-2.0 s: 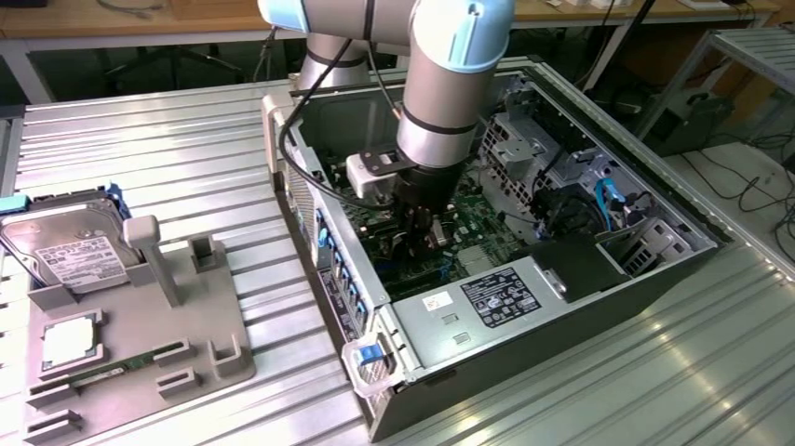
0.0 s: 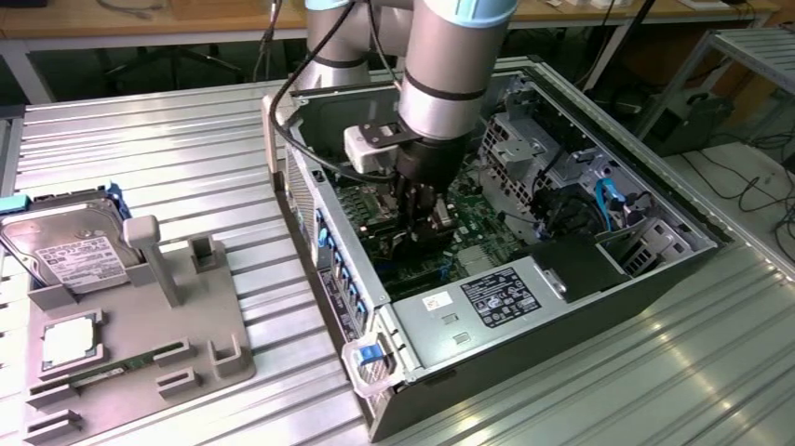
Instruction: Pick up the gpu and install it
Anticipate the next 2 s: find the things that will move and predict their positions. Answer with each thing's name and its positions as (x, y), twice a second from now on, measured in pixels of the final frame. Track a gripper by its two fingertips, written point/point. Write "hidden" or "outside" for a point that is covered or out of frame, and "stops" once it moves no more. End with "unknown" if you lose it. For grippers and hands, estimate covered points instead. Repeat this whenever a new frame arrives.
gripper: (404, 233)/(412, 248) (407, 222)/(416, 237) (409, 216)/(418, 231) (412, 222)/(414, 225) (413, 223)/(413, 223)

